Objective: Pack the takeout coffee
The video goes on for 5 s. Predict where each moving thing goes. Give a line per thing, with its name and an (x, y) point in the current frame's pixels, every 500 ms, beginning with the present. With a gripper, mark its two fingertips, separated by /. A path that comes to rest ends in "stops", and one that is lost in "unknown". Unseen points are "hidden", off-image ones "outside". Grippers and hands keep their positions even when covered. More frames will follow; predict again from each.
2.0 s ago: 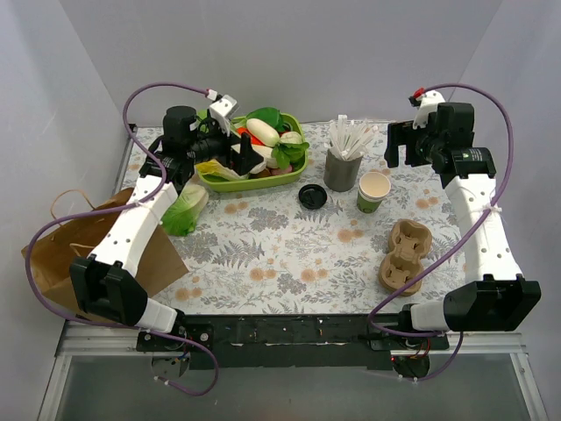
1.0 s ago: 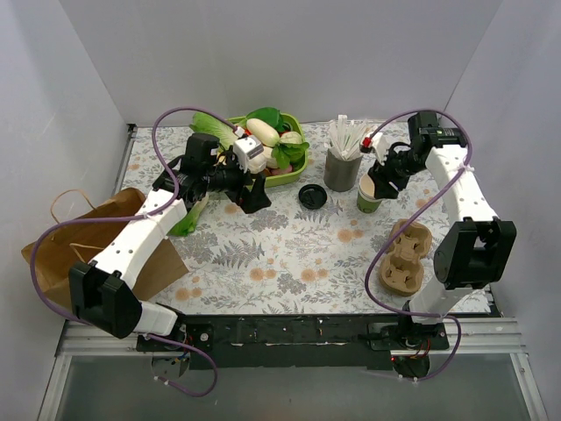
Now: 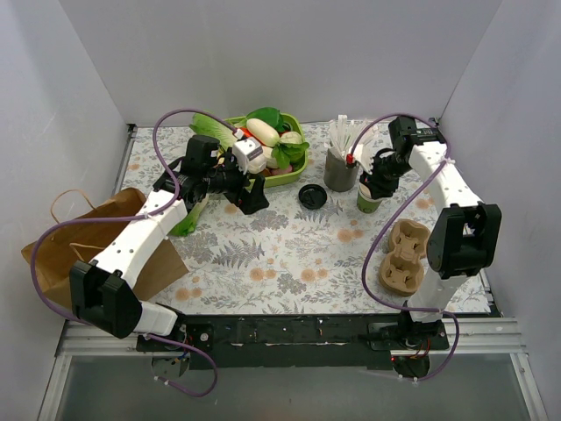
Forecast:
green paper cup (inner of the pair): (372, 191) (373, 191) (378, 187) (385, 184) (391, 189) (397, 180) (394, 175) (389, 189) (392, 180) (384, 187) (377, 195)
green paper cup (outer of the pair): (371, 194) (372, 194) (377, 189) (383, 187) (390, 191) (396, 183) (392, 177) (388, 191) (391, 182) (382, 189) (375, 198)
robot's left gripper: (250, 185)/(269, 204) (250, 188)/(269, 207) (252, 187)/(270, 206) (256, 190)/(274, 207) (258, 192)/(276, 208) (259, 194)/(277, 209) (260, 194)/(278, 208) (265, 193)/(285, 202) stops
robot's right gripper: (373, 198)/(374, 190) (374, 196)/(374, 196) (379, 189)/(379, 189) (382, 187)/(382, 187) (385, 189)/(385, 189) (391, 183)/(391, 183) (396, 171)/(396, 171) (391, 183)/(391, 183) (387, 183)/(387, 183) (379, 191)/(379, 191) (382, 186)/(382, 186)

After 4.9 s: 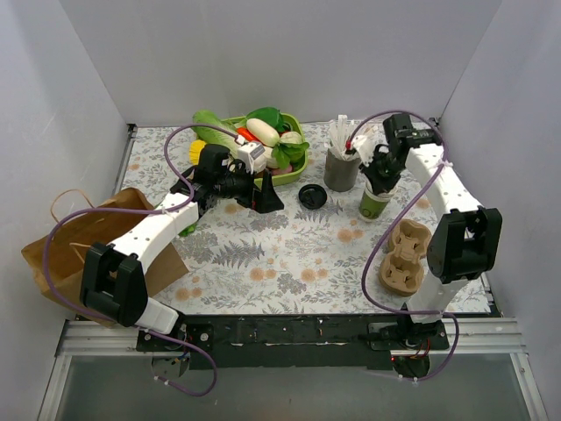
green paper cup (inner of the pair): (377, 198) (377, 187) (377, 189) (375, 205) (371, 209) (373, 201) (373, 200) (373, 201) (378, 202) (390, 202) (394, 195)
green paper cup (outer of the pair): (375, 201) (376, 190) (376, 192) (373, 208) (369, 213) (368, 210) (369, 210) (369, 210) (375, 208) (388, 207) (392, 200)
brown paper bag: (102, 256) (102, 256) (103, 255) (107, 255) (114, 255) (114, 254) (114, 256) (116, 255) (112, 255) stops
robot's left gripper: (265, 197)/(284, 206) (267, 197)/(286, 204) (316, 201)/(331, 197) (345, 204)/(359, 195) (347, 208)/(362, 197) (343, 212)/(360, 201) (345, 204)/(362, 204) (302, 230)/(313, 254) (232, 240)/(243, 266) (237, 226)/(252, 249) (252, 225)/(267, 247)
robot's right gripper: (376, 192)/(376, 192) (382, 179)/(382, 179) (382, 195)/(382, 195) (375, 202)/(375, 202) (369, 205)/(369, 205) (371, 199)/(371, 199) (373, 197)/(373, 197) (372, 203)/(372, 203) (375, 204)/(375, 204) (386, 203)/(386, 203) (391, 196)/(391, 196)

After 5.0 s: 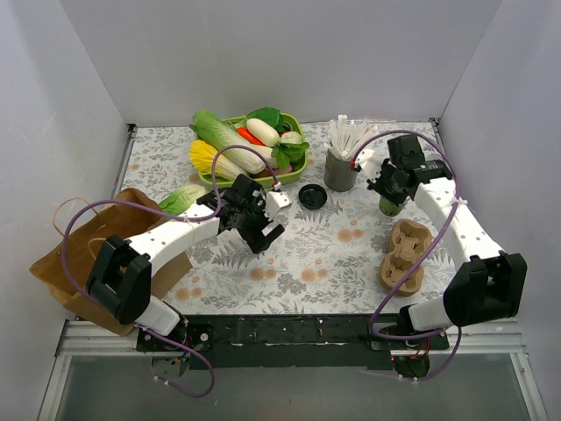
green paper cup (inner of the pair): (394, 195) (419, 184) (399, 190) (380, 199) (378, 197) (360, 190) (340, 222) (349, 215) (324, 228) (316, 231) (316, 230)
green paper cup (outer of the pair): (393, 199) (418, 188) (397, 194) (377, 204) (372, 211) (372, 210) (372, 209) (375, 208) (379, 206) stops
brown paper bag: (109, 258) (109, 258) (109, 258) (106, 260) (110, 260) (112, 258) (109, 257) (96, 262) (102, 262) stops
robot's left gripper: (253, 225)/(268, 248) (259, 236)/(270, 260) (281, 214)/(298, 234) (321, 199)/(340, 199) (341, 204)/(359, 200) (309, 206)/(326, 216) (256, 238)/(273, 260) (217, 263)/(232, 288) (248, 244)/(260, 270) (245, 251)/(254, 279) (215, 266)/(219, 296)
robot's right gripper: (391, 197)/(391, 197) (410, 187)/(410, 187) (390, 193)/(390, 193) (380, 194)/(380, 194) (378, 196)/(378, 196) (361, 197)/(361, 197) (338, 227)/(338, 227) (349, 223)/(349, 223) (320, 237)/(320, 237) (312, 247)/(312, 238) (314, 247)/(315, 220)

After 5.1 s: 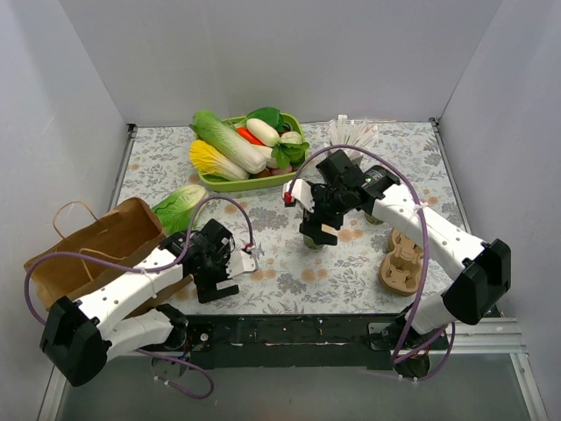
brown paper bag: (104, 263) (93, 260) (90, 255) stops
robot's left gripper: (207, 267)/(213, 297) (170, 256)/(180, 286) (165, 220)/(182, 243) (218, 214)/(236, 233) (227, 218)/(245, 234) (227, 220)/(246, 235) (229, 222)/(247, 236) (253, 207)/(270, 205) (266, 201)/(286, 196) (243, 189)/(266, 188) (241, 187)/(264, 190)
robot's right gripper: (315, 243)/(317, 215) (314, 240)/(317, 211) (315, 237)/(319, 209) (321, 184)/(328, 166) (325, 195)/(326, 183) (322, 205)/(321, 195) (320, 207)/(318, 197) (324, 180)/(327, 164) (322, 222)/(321, 205) (320, 256)/(316, 241) (316, 245)/(312, 227)

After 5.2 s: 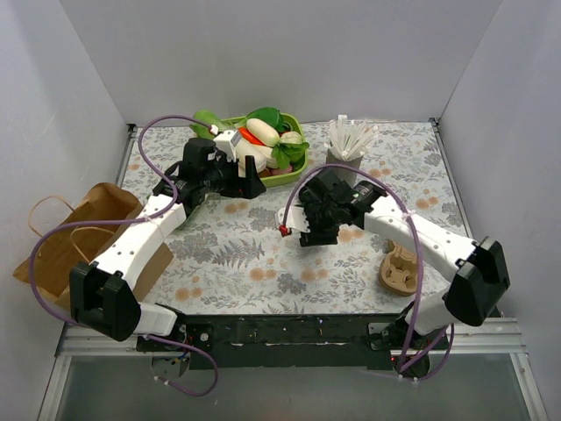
green paper cup (inner of the pair): hidden (291, 231) (276, 232) stops
black cup lid: (312, 196) hidden hidden hidden hidden (312, 197) (314, 198) (315, 195) (311, 183) (276, 197) (272, 212)
robot's left gripper: (242, 185)/(265, 188) (241, 182)/(264, 185) (236, 180)/(260, 184) (235, 179)/(260, 183) (236, 182)/(260, 185) (236, 183)/(260, 185) (236, 183)/(260, 185) (236, 183)/(260, 185) (236, 185)/(259, 189) (231, 186)/(252, 204) (241, 204)/(257, 226)
robot's right gripper: (316, 242)/(312, 223) (301, 243)/(301, 243) (281, 249)/(278, 239) (313, 211)/(313, 201) (319, 218)/(319, 209) (317, 211)/(317, 203) (318, 211)/(318, 208) (319, 210)/(319, 210) (313, 195)/(313, 195) (281, 205)/(281, 205) (275, 212)/(275, 212)

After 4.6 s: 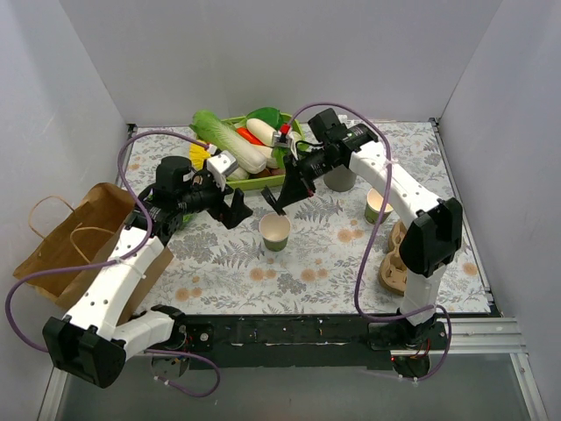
black cup lid: (273, 201) (272, 215) (275, 219) stops
robot's left gripper: (234, 191)/(253, 211) (242, 205)/(258, 227) (249, 205)/(263, 225) (250, 211)/(266, 226) (252, 212)/(269, 225) (252, 213)/(269, 225) (252, 216)/(269, 228) (254, 219)/(271, 231) (257, 218)/(273, 231) stops
robot's right gripper: (277, 205)/(277, 205) (275, 213)/(275, 213) (278, 218)/(278, 218) (280, 217)/(280, 217) (282, 215)/(282, 215) (284, 214)/(284, 214) (288, 212)/(288, 212) (292, 216)/(292, 216) (294, 215)/(295, 215) stops

